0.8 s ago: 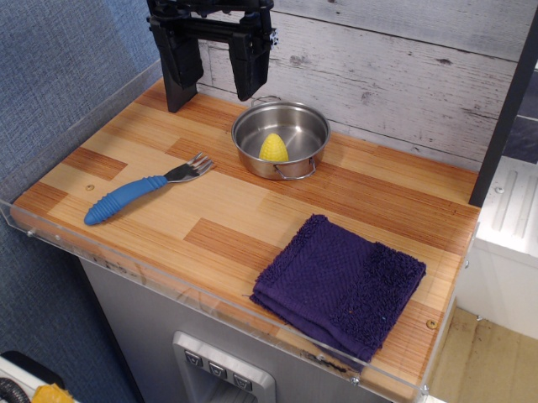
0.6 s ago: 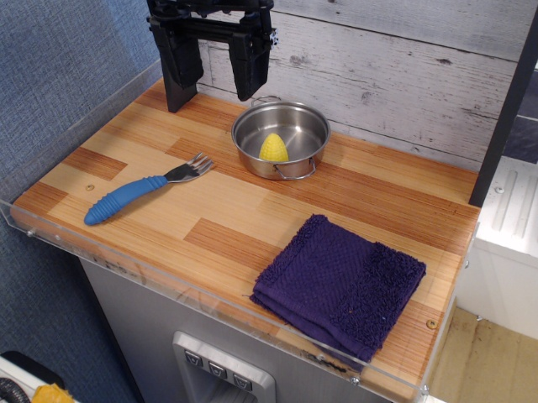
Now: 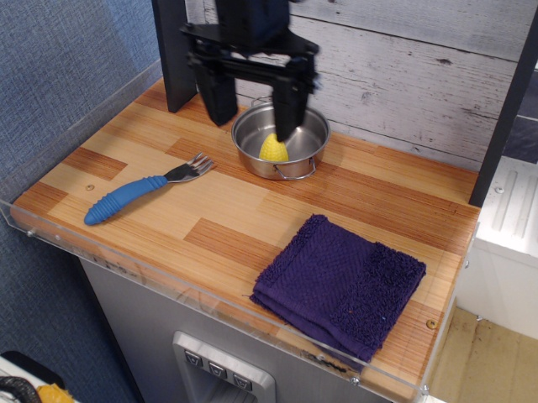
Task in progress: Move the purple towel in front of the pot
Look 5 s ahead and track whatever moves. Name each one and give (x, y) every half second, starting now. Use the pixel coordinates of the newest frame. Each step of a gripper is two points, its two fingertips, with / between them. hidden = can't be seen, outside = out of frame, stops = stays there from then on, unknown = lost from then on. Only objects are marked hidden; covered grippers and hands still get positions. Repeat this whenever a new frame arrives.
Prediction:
purple towel: (338, 287) (338, 287) (338, 287) (338, 287) (344, 282) (352, 275) (360, 269) (332, 239) (281, 240) (259, 243) (259, 243)
black robot gripper: (222, 123)/(283, 140) (273, 159)/(338, 184) (292, 197)/(357, 224) (311, 234)/(376, 263) (318, 247)/(381, 276) (321, 254)/(383, 283) (325, 260)/(384, 289) (300, 234)/(355, 259) (217, 222)/(272, 243) (154, 198)/(208, 213) (172, 159)/(228, 171)

